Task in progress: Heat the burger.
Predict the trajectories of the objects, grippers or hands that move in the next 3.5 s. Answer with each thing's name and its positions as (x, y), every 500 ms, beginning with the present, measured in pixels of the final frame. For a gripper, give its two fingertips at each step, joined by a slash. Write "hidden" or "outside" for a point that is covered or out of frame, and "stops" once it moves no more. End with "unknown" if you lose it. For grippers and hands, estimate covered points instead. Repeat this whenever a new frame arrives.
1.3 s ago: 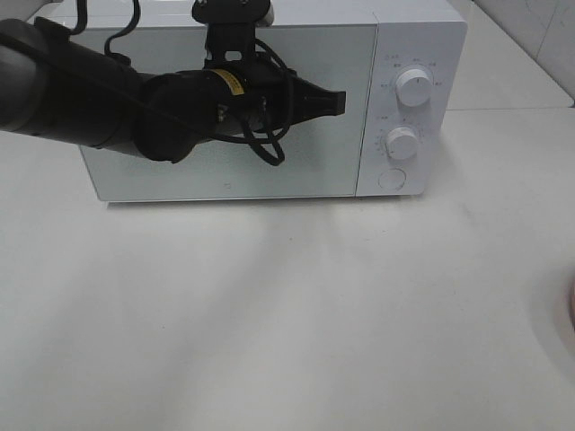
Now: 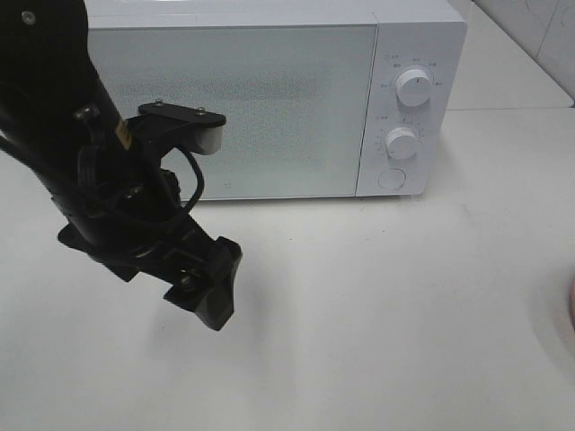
black robot gripper: (217, 330)/(222, 326) (84, 252)/(90, 248) outside outside outside outside outside outside

